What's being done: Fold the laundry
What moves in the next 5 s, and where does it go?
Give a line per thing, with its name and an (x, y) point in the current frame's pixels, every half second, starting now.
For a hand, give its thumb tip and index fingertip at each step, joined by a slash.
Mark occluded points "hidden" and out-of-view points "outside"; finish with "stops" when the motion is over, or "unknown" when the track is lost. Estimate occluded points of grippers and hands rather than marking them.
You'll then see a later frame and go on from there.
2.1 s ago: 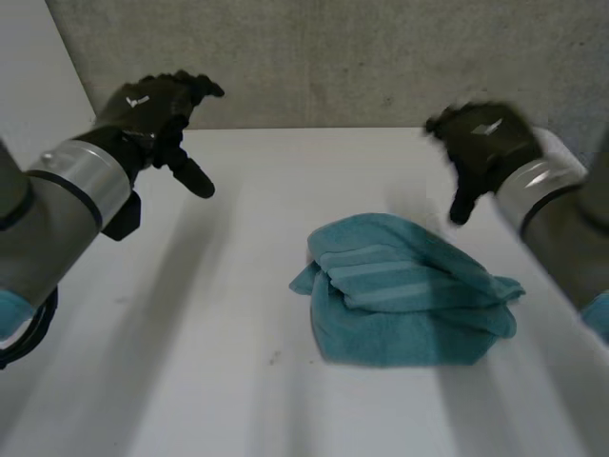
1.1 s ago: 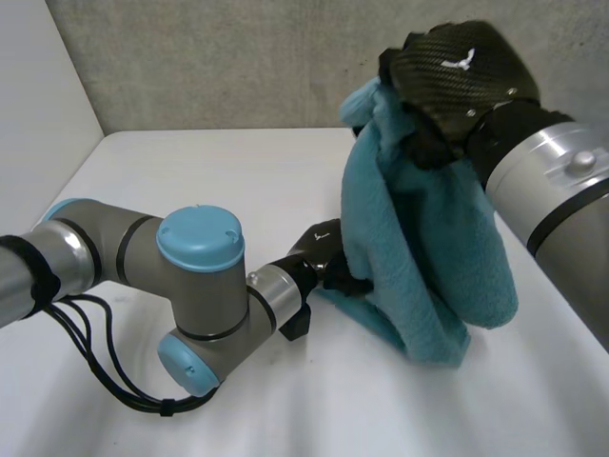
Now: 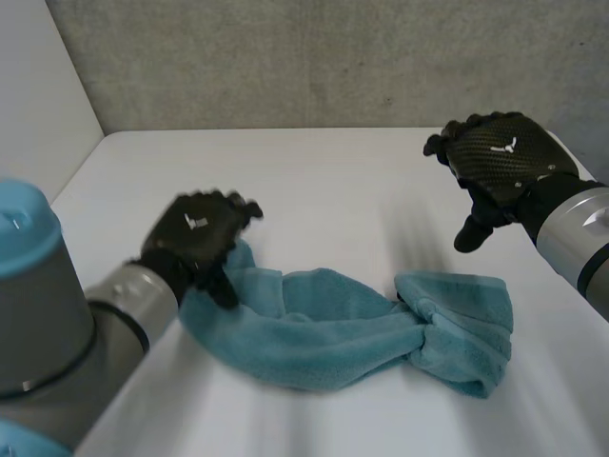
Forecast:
teal towel: (352, 326) (331, 245) (311, 165) (311, 199) (319, 264) (324, 262) (335, 269) (338, 95) (331, 226) (338, 249) (341, 259)
left hand: (231, 303)/(260, 214) (192, 193)/(210, 133) (152, 84)/(161, 52) (146, 194)/(154, 168) (140, 350)/(148, 297) (145, 247)/(147, 191) (185, 287)/(198, 255) (107, 21)/(114, 5) (152, 228)/(160, 200) (154, 252)/(165, 220) (154, 263)/(165, 230)
right hand: (462, 247)/(427, 151) (472, 152)/(445, 88) (482, 57)/(464, 25) (488, 182)/(466, 150) (514, 305)/(486, 263) (554, 277)/(535, 240) (562, 277)/(547, 243) outside (542, 238)/(522, 205) (483, 289)/(451, 244) (460, 314)/(431, 274)

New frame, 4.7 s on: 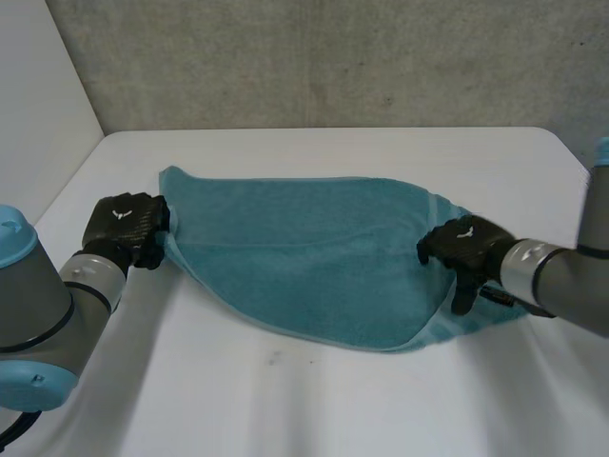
teal towel: (341, 259) (341, 259) (341, 259) (341, 259) (341, 259) (341, 252) (351, 264) (363, 293) (355, 289) (351, 287) (349, 285)
left hand: (154, 262)/(167, 228) (153, 264)/(164, 231) (154, 265)/(164, 233) (154, 266)/(165, 234) (155, 268)/(165, 236) (152, 275)/(163, 242) (139, 304)/(154, 268) (134, 311)/(151, 277) (144, 268)/(156, 238) (145, 260)/(157, 230) (145, 261)/(156, 232)
right hand: (460, 309)/(422, 260) (461, 317)/(437, 284) (472, 312)/(450, 283) (480, 311)/(455, 278) (481, 314)/(452, 275) (504, 302)/(481, 271) (563, 305)/(537, 277) (550, 345)/(514, 293) (466, 365)/(437, 294) (445, 392)/(421, 330) (477, 383)/(459, 338)

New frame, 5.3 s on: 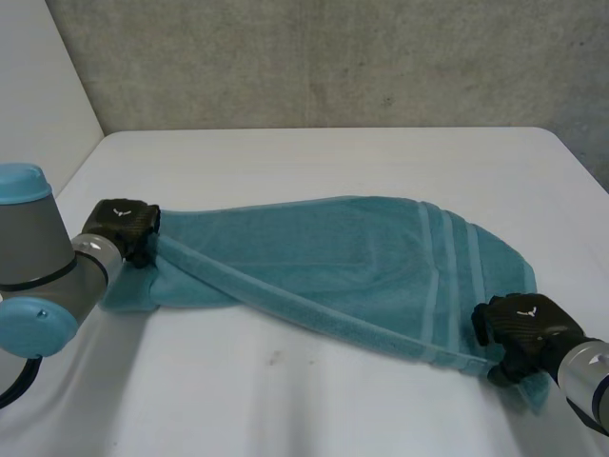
teal towel: (347, 284) (340, 252) (334, 137) (320, 176) (304, 259) (300, 260) (299, 260) (299, 258) (299, 254) (303, 250) (309, 245)
left hand: (145, 262)/(155, 233) (128, 261)/(145, 227) (115, 102)/(123, 74) (127, 174)/(140, 129) (146, 313)/(167, 245) (119, 290)/(148, 248) (102, 292)/(124, 261) (83, 298)/(104, 270) (63, 306)/(87, 277) (85, 279)/(108, 239) (118, 244)/(139, 190)
right hand: (496, 378)/(482, 342) (555, 287)/(534, 262) (582, 63)/(568, 48) (555, 137)/(539, 115) (517, 293)/(496, 259) (515, 297)/(494, 263) (512, 301)/(491, 265) (520, 306)/(496, 267) (536, 310)/(506, 268) (524, 281)/(498, 233) (507, 243)/(484, 189)

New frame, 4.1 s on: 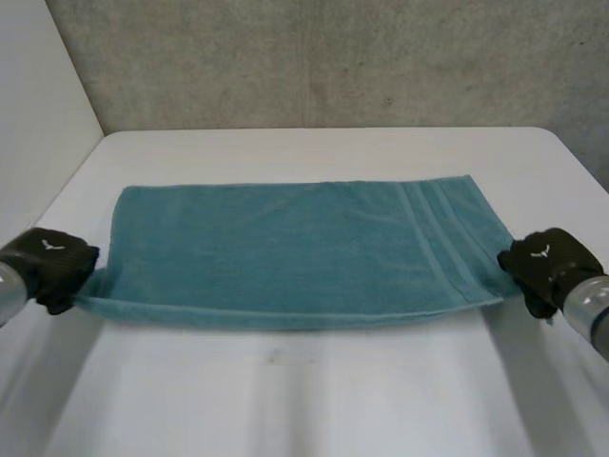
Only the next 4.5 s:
teal towel: (299, 253) (304, 249) (310, 244) (318, 241) (341, 243) (363, 245) (375, 248) (348, 254) (338, 254) (319, 252)
left hand: (59, 308)/(84, 278) (92, 272)/(115, 229) (124, 237)/(146, 181) (152, 213)/(170, 144) (158, 230)/(170, 155) (164, 247)/(170, 166) (168, 261)/(170, 174) (168, 261)/(170, 174) (210, 248)/(220, 160) (219, 234)/(233, 142)
right hand: (539, 311)/(508, 268) (521, 273)/(495, 224) (503, 235)/(482, 180) (489, 205)/(471, 145) outside outside outside (276, 250)/(238, 214) (389, 279)/(362, 220) (387, 243)/(367, 195)

